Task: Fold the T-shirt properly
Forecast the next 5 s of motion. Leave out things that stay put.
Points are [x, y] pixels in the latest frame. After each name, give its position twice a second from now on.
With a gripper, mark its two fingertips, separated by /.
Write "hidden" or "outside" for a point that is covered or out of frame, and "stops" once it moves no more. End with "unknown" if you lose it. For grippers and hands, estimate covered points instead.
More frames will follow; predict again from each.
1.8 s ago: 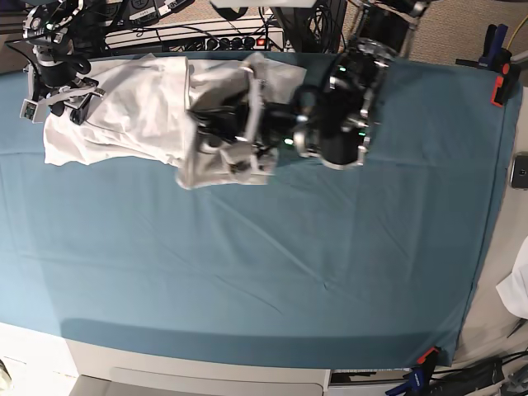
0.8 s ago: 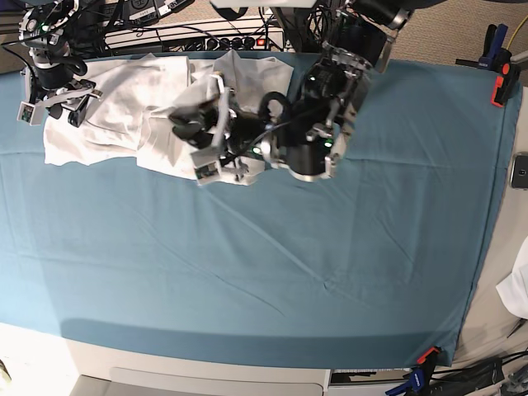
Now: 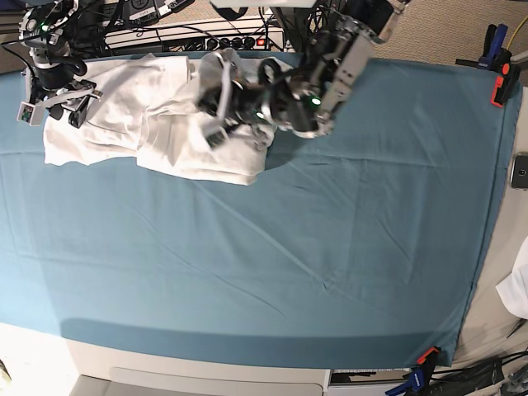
white T-shirt: [169, 116] [169, 112] [169, 112] [169, 112] [171, 111] [183, 111] [192, 110] [209, 112] stops
robot's left gripper: [197, 104]/[197, 104] [153, 76]/[153, 76] [155, 75]/[154, 69] [162, 77]/[159, 64] [166, 76]/[163, 64] [202, 112]/[197, 100] [239, 125]/[234, 114] [262, 123]/[256, 112] [265, 122]/[259, 112] [315, 165]/[308, 156] [330, 167]/[322, 158]
robot's right gripper: [86, 117]/[68, 111] [63, 120]/[45, 115] [29, 113]/[18, 104] [57, 111]/[51, 102] [78, 123]/[75, 118] [109, 123]/[108, 122] [138, 95]/[135, 96] [199, 112]/[196, 113] [214, 122]/[210, 123] [219, 122]/[209, 125] [263, 121]/[254, 124]

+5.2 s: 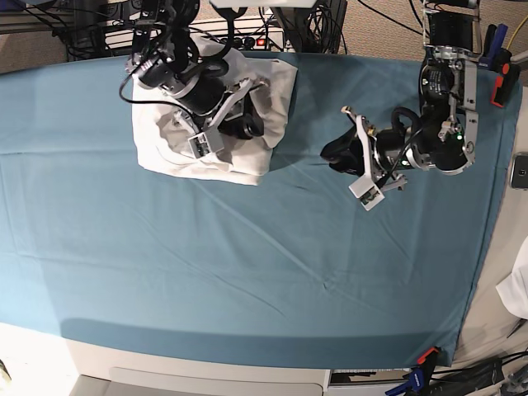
white T-shirt: [211, 111] [211, 111] [211, 111] [211, 111] [213, 111] [214, 111] [214, 111] [223, 111] [243, 113] [257, 114] [257, 114]
robot's left gripper: [332, 167]/[324, 158] [327, 152]/[321, 144] [277, 130]/[277, 128] [189, 68]/[189, 67] [169, 85]/[169, 84] [252, 96]/[251, 95] [269, 137]/[268, 136] [213, 136]/[212, 135] [193, 112]/[192, 110] [222, 105]/[222, 104] [231, 102]/[230, 101]
robot's right gripper: [264, 123]/[255, 127] [227, 132]/[217, 137] [100, 134]/[99, 134] [106, 136]/[106, 135] [149, 141]/[149, 141] [148, 139]/[147, 139] [115, 128]/[115, 128] [177, 95]/[177, 95] [201, 108]/[201, 108] [172, 125]/[172, 126] [208, 143]/[207, 143]

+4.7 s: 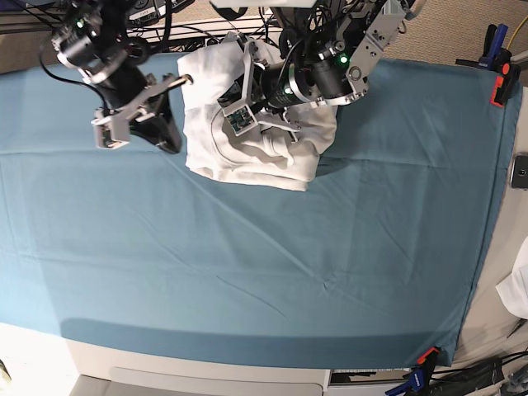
white T-shirt: [257, 114] [257, 114] [257, 114] [257, 114] [265, 111] [249, 114] [244, 115] [247, 119] [250, 122] [254, 127] [258, 131]
robot's left gripper: [223, 104]/[222, 103] [233, 101]/[232, 100] [236, 85]/[235, 83] [249, 83]/[239, 65] [251, 85]/[239, 65] [277, 104]/[262, 85] [337, 106]/[318, 93] [327, 100]/[305, 86] [317, 106]/[315, 104] [330, 162]/[327, 160] [308, 203]/[306, 202]
robot's right gripper: [181, 140]/[181, 140] [233, 149]/[232, 149] [210, 176]/[199, 179] [199, 156]/[185, 156] [234, 150]/[221, 154] [202, 155]/[199, 155] [190, 157]/[187, 157] [190, 157]/[188, 157] [191, 157]/[188, 157] [192, 116]/[190, 116] [215, 93]/[213, 93]

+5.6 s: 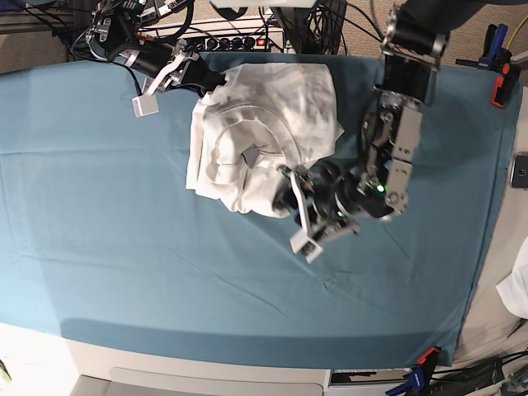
robot's left gripper: [297, 221]/[277, 207] [353, 240]/[353, 240] [332, 160]/[332, 159] [313, 122]/[313, 122] [286, 86]/[286, 86] [300, 98]/[299, 98] [313, 111]/[313, 111] [397, 134]/[396, 133] [423, 36]/[422, 36] outside outside
robot's right gripper: [234, 81]/[230, 82] [155, 103]/[153, 104] [230, 109]/[229, 110] [258, 124]/[257, 125] [242, 153]/[242, 153] [220, 154]/[219, 154] [161, 159]/[161, 159] [114, 127]/[114, 127] [112, 53]/[111, 53] [121, 8]/[120, 7] [157, 14]/[157, 13]

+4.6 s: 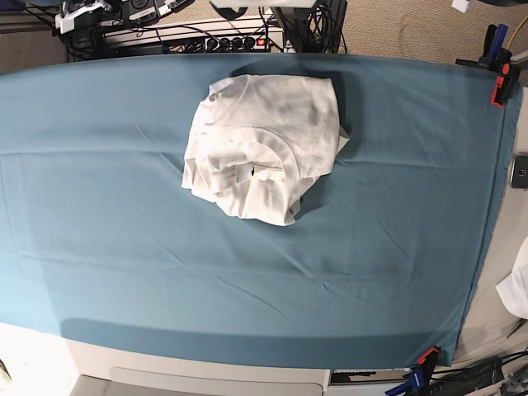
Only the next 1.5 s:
robot's left gripper: outside [355, 7]/[354, 7] [351, 13]/[351, 13] [350, 13]/[350, 13]
robot's right gripper: [125, 3]/[124, 3] [155, 17]/[155, 17] [180, 14]/[180, 14] [185, 20]/[184, 20]

